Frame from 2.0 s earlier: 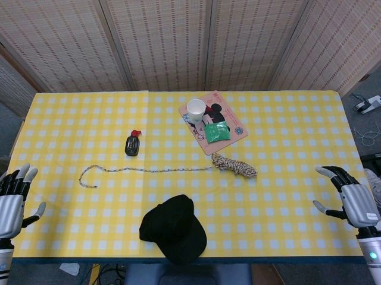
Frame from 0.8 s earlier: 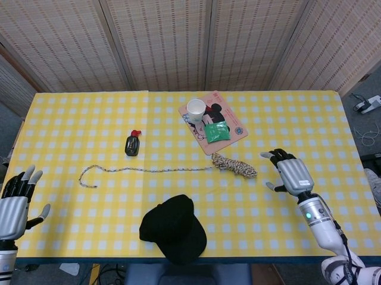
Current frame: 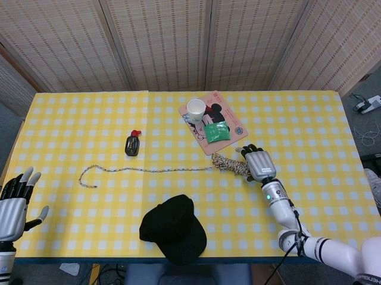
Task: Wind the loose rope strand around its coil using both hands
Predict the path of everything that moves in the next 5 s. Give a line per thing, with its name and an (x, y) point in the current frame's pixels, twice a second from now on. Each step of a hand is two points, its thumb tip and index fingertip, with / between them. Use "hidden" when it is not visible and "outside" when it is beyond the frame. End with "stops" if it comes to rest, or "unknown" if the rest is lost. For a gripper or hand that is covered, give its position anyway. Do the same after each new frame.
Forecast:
speckled coiled rope: (193, 169) (192, 170) (192, 170) (192, 175) (193, 176) (193, 172) (196, 169) (199, 169) stops
left robot hand: (47, 207)/(40, 173) (48, 207)/(41, 173) (46, 208)/(39, 175) (46, 208)/(39, 175) (54, 199)/(49, 168) (71, 179)/(74, 155) (92, 170)/(97, 153) (105, 170)/(108, 156) (106, 170)/(108, 160) (107, 170)/(109, 163) (109, 170)/(110, 165)
right robot hand: (246, 179)/(236, 149) (236, 175)/(230, 148) (232, 175)/(227, 156) (234, 176)/(230, 160) (232, 173)/(229, 157) (232, 167)/(229, 151) (235, 164)/(232, 147) (240, 163)/(236, 147) (240, 165)/(237, 148) stops

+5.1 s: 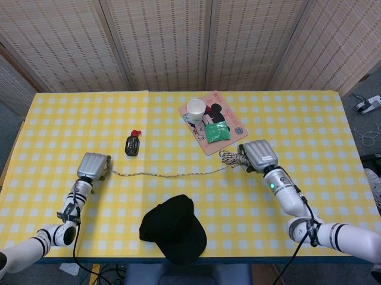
speckled coiled rope: (202, 169) (202, 169) (202, 170) (202, 167) (199, 163) (184, 156) (168, 153) (160, 154) (157, 157) (153, 160) (156, 158)
left robot hand: (109, 170)/(110, 165) (108, 170)/(110, 166) (108, 170)/(110, 166) (104, 166)/(105, 163) (99, 156)/(99, 153) (105, 144)/(105, 140) (123, 136)/(123, 131) (136, 124)/(136, 119) (144, 108)/(142, 103) (134, 103)/(132, 99) (117, 101)/(116, 97)
right robot hand: (242, 166)/(239, 149) (242, 166)/(239, 149) (242, 166)/(239, 149) (242, 164)/(239, 147) (235, 162)/(231, 145) (213, 157)/(209, 139) (188, 154)/(184, 137) (173, 159)/(168, 141) (163, 167)/(157, 148) (160, 171)/(153, 152) (165, 169)/(160, 149)

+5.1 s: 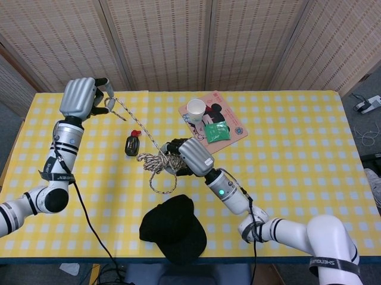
speckled coiled rope: (157, 158) (163, 145) (172, 131) (173, 125) (168, 125) (155, 129) (145, 142) (139, 148) (138, 153) (143, 154) (148, 149)
left robot hand: (114, 100)/(112, 96) (95, 108)/(94, 104) (84, 115)/(83, 112) (90, 121)/(89, 117) (103, 126)/(102, 122) (129, 125)/(129, 121) (144, 117)/(143, 113) (143, 110)/(141, 106) (135, 105)/(133, 101) (120, 107)/(118, 102) (108, 112)/(106, 108)
right robot hand: (166, 169)/(162, 148) (174, 158)/(172, 136) (186, 143)/(186, 121) (186, 135)/(188, 114) (179, 132)/(180, 112) (163, 137)/(163, 116) (151, 151)/(147, 131) (145, 159)/(140, 139) (144, 165)/(139, 145) (148, 165)/(145, 145) (153, 160)/(151, 140)

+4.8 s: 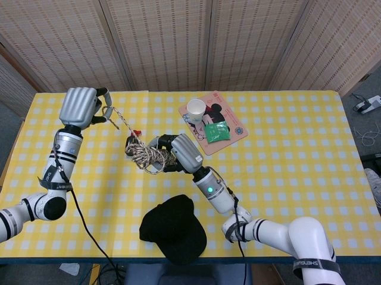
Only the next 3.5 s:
speckled coiled rope: (147, 153) (149, 144) (152, 140) (155, 138) (167, 138) (186, 140) (208, 144) (233, 146)
left robot hand: (111, 109)/(110, 105) (103, 117)/(102, 113) (103, 125)/(102, 122) (105, 132)/(107, 120) (99, 135)/(99, 109) (77, 138)/(74, 105) (54, 144)/(50, 112) (39, 157)/(33, 128)
right robot hand: (152, 164)/(149, 144) (155, 155)/(154, 135) (156, 150)/(156, 130) (158, 147)/(160, 127) (167, 146)/(169, 126) (188, 148)/(189, 128) (208, 151)/(207, 132) (233, 153)/(234, 132)

